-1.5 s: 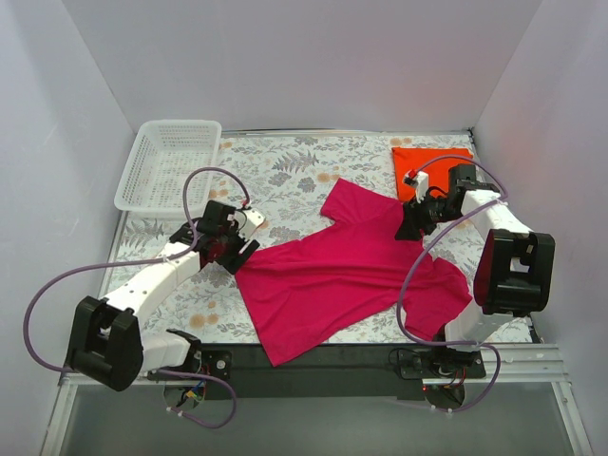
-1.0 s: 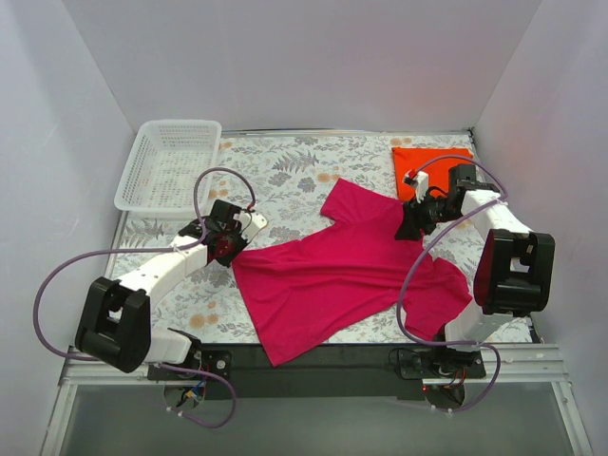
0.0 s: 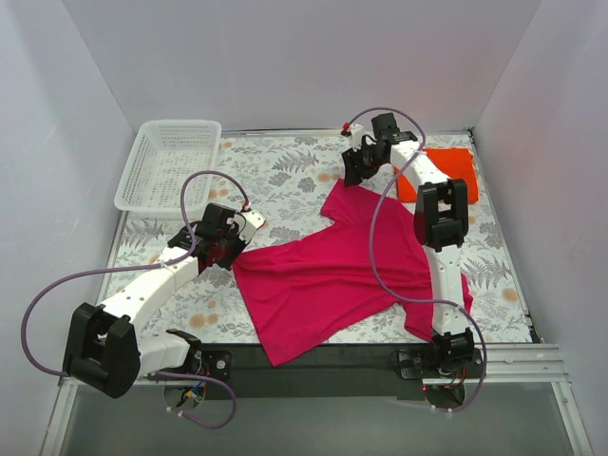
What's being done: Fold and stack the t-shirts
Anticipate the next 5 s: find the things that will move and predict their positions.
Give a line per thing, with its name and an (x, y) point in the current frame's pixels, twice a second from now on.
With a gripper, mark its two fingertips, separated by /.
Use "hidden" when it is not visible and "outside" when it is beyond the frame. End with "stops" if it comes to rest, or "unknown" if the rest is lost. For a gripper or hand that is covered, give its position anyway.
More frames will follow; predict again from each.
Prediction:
magenta t-shirt: (349, 273) (349, 270) (350, 268) (344, 255) (343, 249) (342, 242) (339, 234) (340, 215) (365, 162) (360, 185) (334, 258)
robot's left gripper: (230, 255)/(233, 258) (230, 255)/(233, 258) (228, 252)/(231, 255) (231, 224)/(234, 226) (235, 214)/(238, 216) (234, 190)/(238, 192) (234, 184)/(237, 186) (216, 163)/(220, 165) (171, 129)/(177, 131) (144, 126)/(151, 127) (228, 167)/(232, 169)
robot's right gripper: (345, 185)/(353, 179) (338, 186)/(346, 180) (346, 175)/(347, 175) (389, 123)/(391, 123) (377, 140)/(378, 140) (383, 117)/(384, 117) (387, 112)/(388, 111) (419, 92)/(420, 91) (510, 12)/(513, 10) (592, 5)/(598, 2) (442, 135)/(444, 134)

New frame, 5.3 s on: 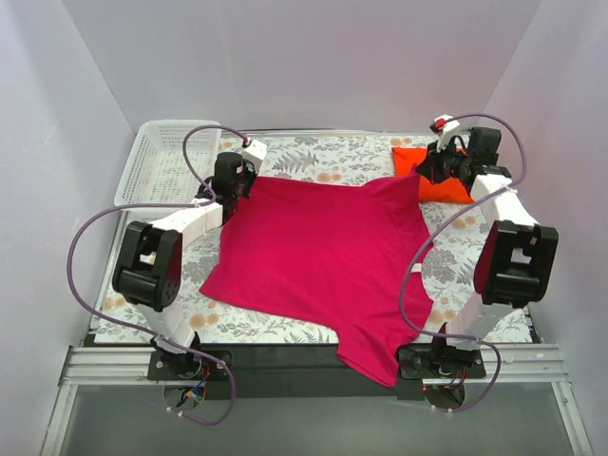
magenta t-shirt: (327, 259) (327, 256) (327, 258) (326, 261) (325, 265) (324, 267) (324, 269) (324, 271) stops
robot's left gripper: (242, 176)/(245, 178) (240, 178)/(244, 180) (240, 173)/(243, 174) (237, 182)/(240, 184) (236, 176)/(238, 178) (236, 177)/(239, 179) (236, 176)/(239, 178) (236, 176)/(239, 178) (233, 189)/(235, 192) stops
robot's right gripper: (417, 168)/(418, 167) (408, 146)/(410, 145) (409, 146)/(410, 145) (403, 172)/(405, 171) (402, 186)/(403, 184) (401, 198)/(402, 197) (396, 209)/(397, 207) (393, 217)/(393, 216) (392, 226)/(393, 225) (392, 232)/(392, 230) (392, 232)/(393, 231)

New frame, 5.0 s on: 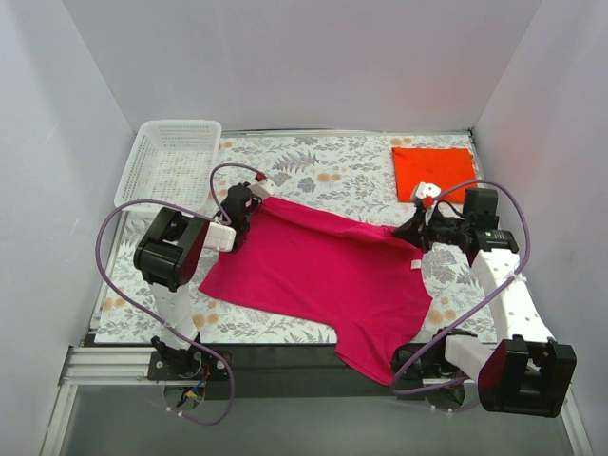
robot's left gripper: (231, 192)/(234, 194) (231, 194)/(233, 196) (229, 193)/(234, 197) (223, 176)/(241, 186) (221, 169)/(251, 176) (214, 205)/(248, 212) (217, 212)/(250, 220) stops
robot's right gripper: (392, 233)/(392, 231) (392, 234)/(392, 233) (391, 236)/(393, 233) (388, 246)/(396, 229) (398, 243)/(408, 234) (382, 253)/(390, 245) (383, 262)/(387, 258) (373, 265)/(374, 263) (372, 283)/(376, 267) (353, 264)/(357, 257) (340, 280)/(341, 272)

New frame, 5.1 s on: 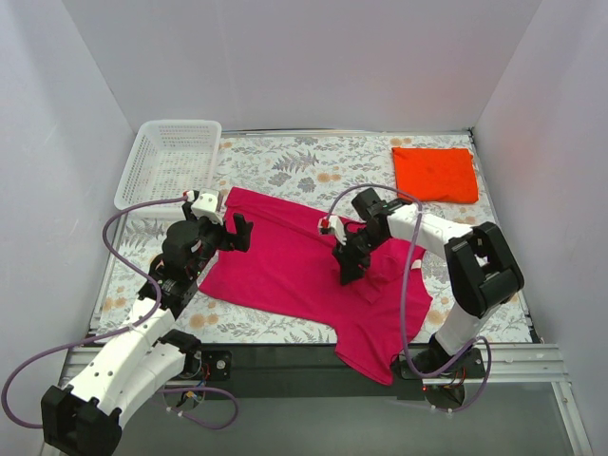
magenta t-shirt: (321, 273) (321, 273) (321, 273) (329, 271) (333, 269) (335, 269) (335, 269) (335, 269) (337, 265) (340, 260) (341, 258)
robot's left gripper: (219, 214)/(252, 221) (220, 214)/(253, 222) (221, 214)/(253, 222) (221, 214)/(254, 222) (240, 220)/(268, 226) (252, 191)/(277, 188) (230, 193)/(252, 188) (236, 194)/(247, 191) (237, 193)/(241, 192) (238, 193)/(244, 192) (248, 184)/(266, 180)
robot's right gripper: (341, 283)/(343, 273) (414, 244)/(427, 238) (421, 250)/(427, 248) (430, 235)/(433, 234) (441, 228)/(451, 225) (438, 226)/(446, 224) (436, 228)/(442, 226) (437, 228)/(441, 227) (440, 221)/(442, 220) (443, 211)/(446, 210) (448, 203)/(459, 201)

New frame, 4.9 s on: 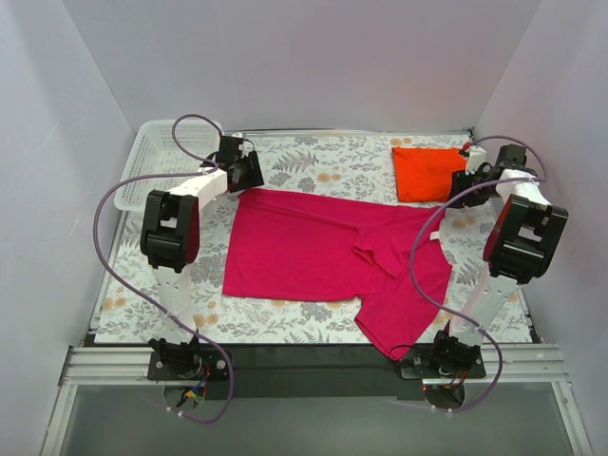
robot's left gripper: (246, 187)/(263, 183) (243, 170)/(267, 169) (229, 222)/(255, 211) (231, 287)/(248, 267) (231, 298)/(237, 290) (233, 272)/(236, 269) (235, 264)/(238, 261) (234, 263)/(237, 260) (231, 257)/(233, 254) (227, 244)/(229, 241) (226, 242)/(228, 239)
robot's right gripper: (447, 205)/(457, 203) (428, 218)/(435, 209) (373, 296)/(369, 283) (372, 294)/(370, 280) (376, 287)/(375, 272) (383, 296)/(380, 281) (405, 332)/(398, 322) (402, 339)/(393, 329) (393, 332)/(392, 331) (387, 295)/(386, 293) (380, 303)/(376, 291)

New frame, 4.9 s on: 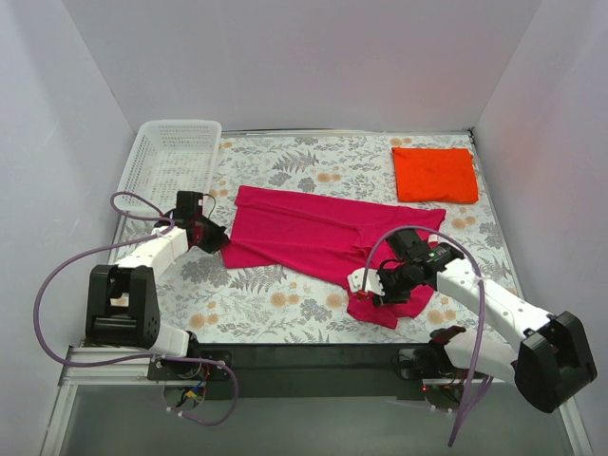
robot's left gripper: (226, 242)/(228, 239) (227, 241)/(229, 238) (227, 241)/(229, 238) (228, 242)/(230, 239) (229, 242)/(231, 239) (227, 234)/(229, 231) (231, 266)/(233, 263) (230, 272)/(233, 269) (227, 273)/(229, 270) (228, 265)/(230, 262) (235, 278)/(237, 275)
robot's right gripper: (380, 303)/(377, 291) (392, 338)/(386, 329) (402, 334)/(393, 322) (395, 323)/(393, 320) (383, 290)/(383, 288) (391, 269)/(391, 267) (401, 258)/(401, 256) (412, 270)/(412, 267) (411, 289)/(411, 287) (401, 291)/(400, 289) (404, 265)/(405, 263)

